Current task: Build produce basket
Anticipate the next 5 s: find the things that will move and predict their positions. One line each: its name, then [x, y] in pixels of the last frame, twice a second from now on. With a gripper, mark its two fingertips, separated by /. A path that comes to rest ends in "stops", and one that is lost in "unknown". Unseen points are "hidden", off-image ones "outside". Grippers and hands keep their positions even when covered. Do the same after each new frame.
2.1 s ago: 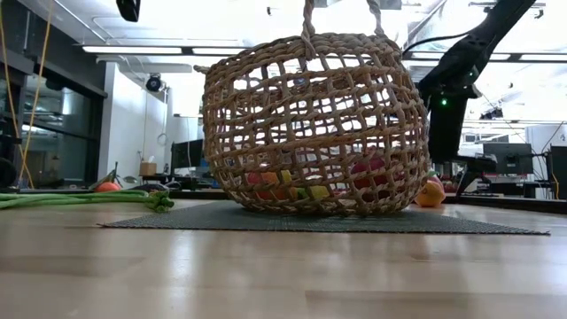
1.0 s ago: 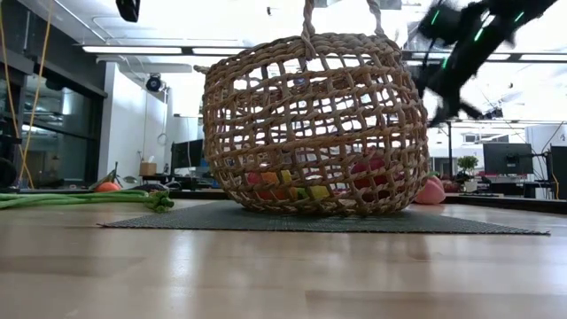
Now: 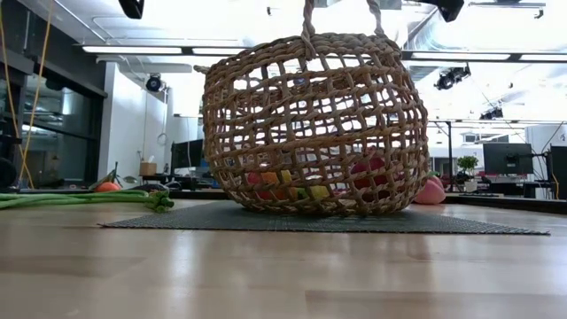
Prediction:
orange fruit: hidden hidden hidden hidden [283, 89] [301, 142] [309, 162] [310, 165] [313, 173] [324, 180] [330, 182]
robot's right gripper: outside outside outside outside/[264, 22] [264, 84]/[289, 101] [285, 148]/[311, 153] [294, 168]/[319, 170] [294, 169]/[320, 171] [289, 169]/[329, 171] [266, 127]/[306, 138] [228, 12]/[261, 50]

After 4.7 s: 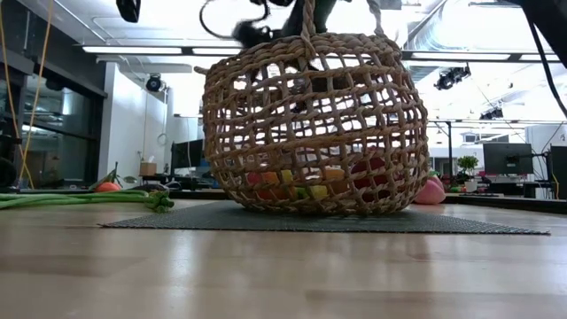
robot's right gripper: [247, 100]/[288, 120] outside/[290, 22] outside outside outside outside outside outside outside outside outside

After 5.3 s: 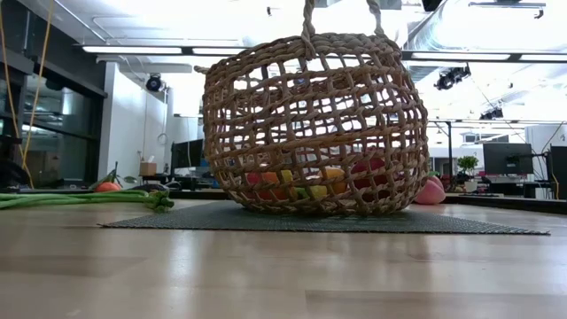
robot's left gripper: outside outside outside outside outside outside outside outside outside outside [273, 3]/outside

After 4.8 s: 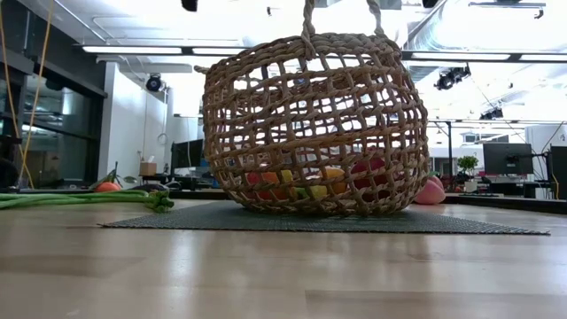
yellow bell pepper: hidden [325, 74] [330, 113] [334, 151] [339, 165] [362, 175] [378, 179] stops
robot's left gripper: outside [304, 50]/[323, 22] [317, 123]/[345, 102] [317, 163]/[346, 148] [323, 163]/[352, 146] [321, 162]/[359, 138] [322, 130]/[357, 97] [315, 63]/[340, 16] outside [174, 1]/outside outside

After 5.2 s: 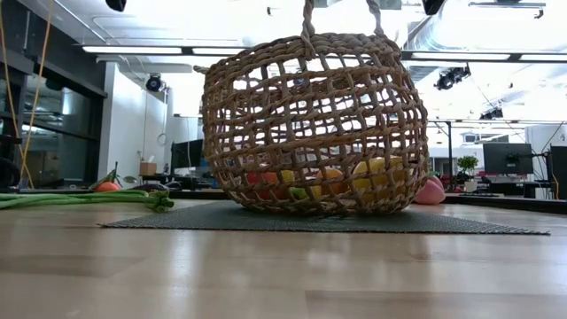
pink peach: [429, 191] [429, 191] [429, 191] [429, 191] [429, 191] [429, 191] [429, 191] [429, 191] [429, 191] [429, 190] [430, 177]
robot's right gripper: outside outside outside outside [386, 2]/[393, 24] [388, 26]/[411, 46] [409, 122]/[444, 119] [411, 177]/[446, 173] [408, 189]/[442, 186] [408, 198]/[443, 196] [414, 188]/[440, 185]

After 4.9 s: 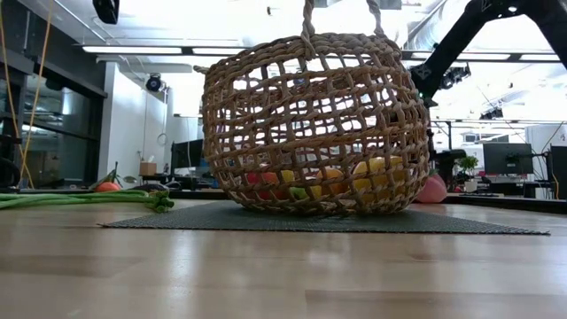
pink peach: [431, 189] [427, 132] [424, 76] [422, 30] [423, 25] [424, 20] [424, 17] [391, 1] hidden [295, 0] [291, 0]
robot's right gripper: [412, 196]/[440, 193] [386, 109]/[408, 112] [404, 58]/[419, 79] [405, 11]/[411, 40] [408, 0]/[409, 33] outside/[409, 32] outside/[409, 32] outside/[377, 13] outside outside outside

